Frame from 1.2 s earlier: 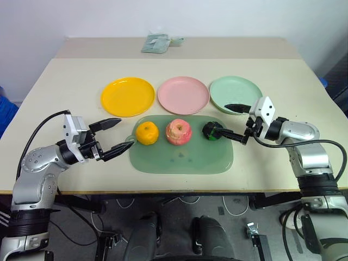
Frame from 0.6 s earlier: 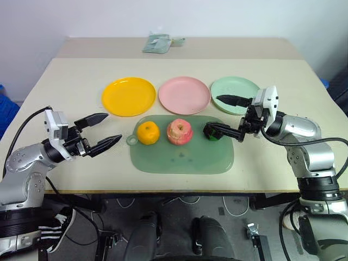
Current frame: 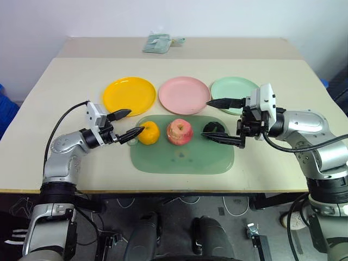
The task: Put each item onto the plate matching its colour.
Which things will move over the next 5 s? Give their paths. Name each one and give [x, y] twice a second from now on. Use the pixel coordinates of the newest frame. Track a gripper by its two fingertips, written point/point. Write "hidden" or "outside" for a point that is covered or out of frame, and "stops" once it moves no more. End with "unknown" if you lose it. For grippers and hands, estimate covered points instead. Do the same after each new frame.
orange: [148, 133] [148, 133] [119, 95] [116, 91] [120, 96] [119, 96] stops
pink apple: [179, 132] [179, 132] [179, 132] [179, 132] [179, 132] [177, 132] [177, 132] [177, 132] [177, 132] [174, 127] [169, 114]
left gripper: [132, 110]/[145, 127] [146, 122]/[156, 140] [114, 90]/[131, 100] [108, 78]/[127, 85] [112, 79]/[131, 87] [122, 100]/[135, 119] [124, 113]/[134, 134] [126, 119]/[135, 141] [127, 125]/[135, 147] [127, 124]/[136, 146] [123, 117]/[136, 137]
right gripper: [206, 103]/[201, 134] [202, 99]/[195, 130] [202, 91]/[191, 119] [193, 85]/[182, 113] [184, 83]/[171, 111] [178, 92]/[167, 119] [175, 101]/[165, 126] [174, 106]/[165, 131] [173, 112]/[164, 136] [172, 113]/[163, 135] [169, 101]/[159, 120]

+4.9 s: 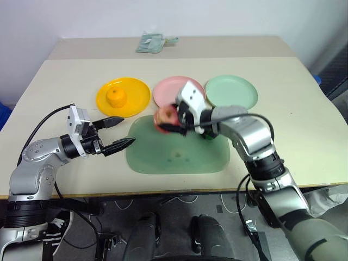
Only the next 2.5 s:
pink apple: [167, 119] [173, 95] [174, 99] stops
dark green round fruit: [209, 130] [209, 130] [210, 130] [211, 130] [211, 130] [213, 114]
left gripper: [125, 119]/[136, 139] [119, 113]/[135, 129] [126, 120]/[139, 140] [137, 126]/[146, 149] [140, 128]/[148, 151] [137, 119]/[148, 141]
right gripper: [170, 104]/[158, 126] [168, 85]/[162, 96] [186, 100]/[179, 115] [207, 114]/[197, 131] [212, 120]/[202, 138] [213, 105]/[204, 120]

